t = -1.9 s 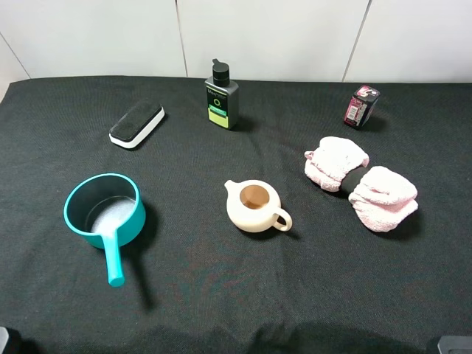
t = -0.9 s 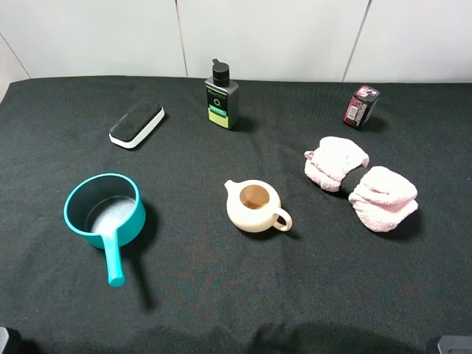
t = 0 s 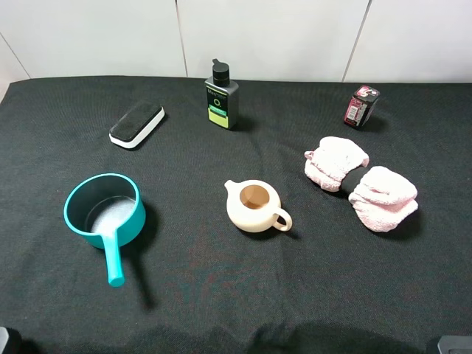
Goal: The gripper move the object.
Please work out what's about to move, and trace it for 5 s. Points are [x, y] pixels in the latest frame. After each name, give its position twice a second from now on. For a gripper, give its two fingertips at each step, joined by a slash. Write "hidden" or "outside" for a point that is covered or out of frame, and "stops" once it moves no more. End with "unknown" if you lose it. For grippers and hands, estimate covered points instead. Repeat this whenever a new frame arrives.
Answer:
black robot gripper: outside outside outside outside [444, 134]/[439, 125] [412, 153]/[406, 144] [392, 165]/[387, 155] [369, 175]/[368, 163] [354, 183]/[358, 167] [348, 190]/[357, 171] [345, 194]/[357, 173]

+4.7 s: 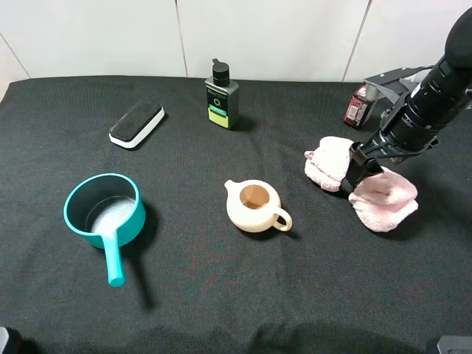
pink rolled towel with black band: [361, 184] [361, 184] [361, 184] [361, 184] [361, 184] [361, 184] [361, 184] [362, 184] [362, 183] [363, 183] [365, 175]
black robot gripper: [346, 192]/[356, 172] [344, 195]/[358, 174] [343, 198]/[358, 176] [341, 201]/[358, 178] [340, 202]/[358, 179] [340, 203]/[358, 179] [341, 202]/[358, 179] [343, 201]/[358, 181] [346, 199]/[357, 183] [348, 198]/[357, 185] [349, 189]/[358, 176]

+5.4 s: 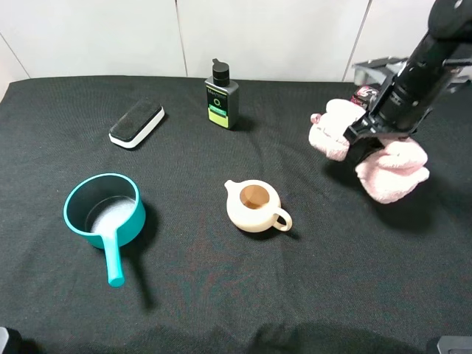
pink rolled towel with black band: [369, 151] [392, 119] [405, 93] [386, 90] [339, 93] [301, 108] [284, 125] [275, 137] [267, 138] [264, 144] [263, 144]
black robot gripper: [352, 164]/[361, 153] [371, 137]/[378, 125] [384, 114]/[391, 102] [364, 110]/[371, 99] [321, 112]/[328, 101] [287, 125]/[295, 114] [272, 141]/[278, 129] [266, 152]/[272, 139] [260, 152]/[266, 140] [259, 159]/[264, 145] [258, 159]/[263, 146]

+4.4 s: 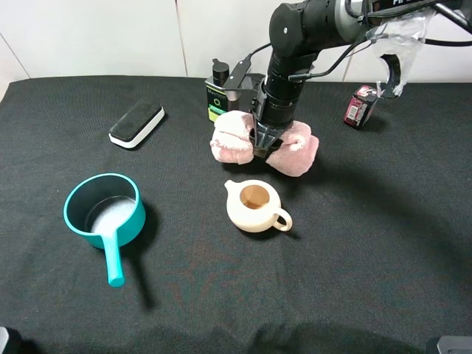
black robot gripper: [259, 159]/[264, 145] [258, 159]/[263, 146] [257, 160]/[262, 146] [255, 160]/[262, 145] [253, 161]/[262, 142] [252, 160]/[262, 139] [253, 159]/[261, 136] [270, 145]/[276, 123] [310, 116]/[309, 99] [367, 91]/[362, 79] [428, 94]/[422, 82]

